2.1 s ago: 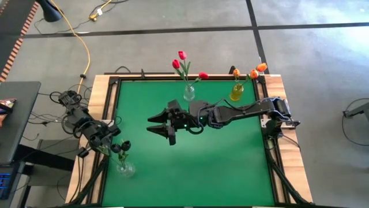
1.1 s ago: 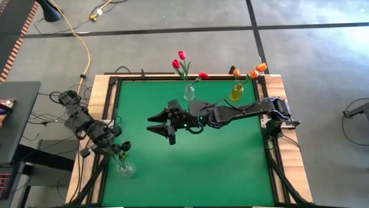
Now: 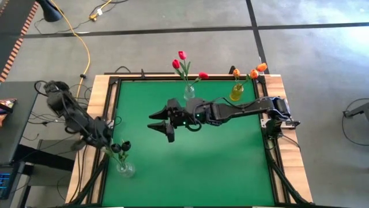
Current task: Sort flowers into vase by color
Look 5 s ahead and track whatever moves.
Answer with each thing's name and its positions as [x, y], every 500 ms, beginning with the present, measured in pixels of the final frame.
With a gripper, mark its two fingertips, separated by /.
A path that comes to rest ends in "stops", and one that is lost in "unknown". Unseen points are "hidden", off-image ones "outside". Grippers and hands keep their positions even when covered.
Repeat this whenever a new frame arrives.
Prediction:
robot's left gripper: [105, 145]/[101, 149] [104, 124]/[102, 128] [106, 94]/[106, 98] [108, 96]/[108, 96] [107, 100]/[107, 100] [117, 115]/[117, 115] [111, 149]/[111, 149] [121, 151]/[121, 151] [131, 148]/[131, 148] [140, 128]/[140, 128] [143, 124]/[143, 124]
robot's right gripper: [149, 126]/[150, 118] [151, 120]/[154, 112] [165, 110]/[168, 102] [169, 110]/[172, 102] [171, 112]/[172, 109] [182, 116]/[182, 116] [189, 113]/[189, 113] [188, 113]/[188, 113] [188, 118]/[188, 117] [188, 118]/[188, 118] [190, 122]/[190, 121]

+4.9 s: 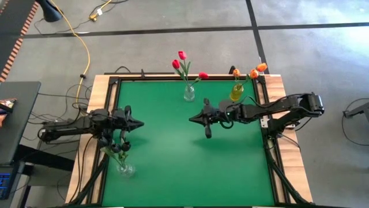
robot's left gripper: [143, 125]/[143, 125] [144, 122]/[144, 122] [143, 116]/[143, 116] stops
robot's right gripper: [189, 120]/[189, 119] [200, 124]/[200, 124] [211, 121]/[211, 121] [217, 122]/[217, 122] [224, 124]/[224, 124] [229, 121]/[229, 121] stops

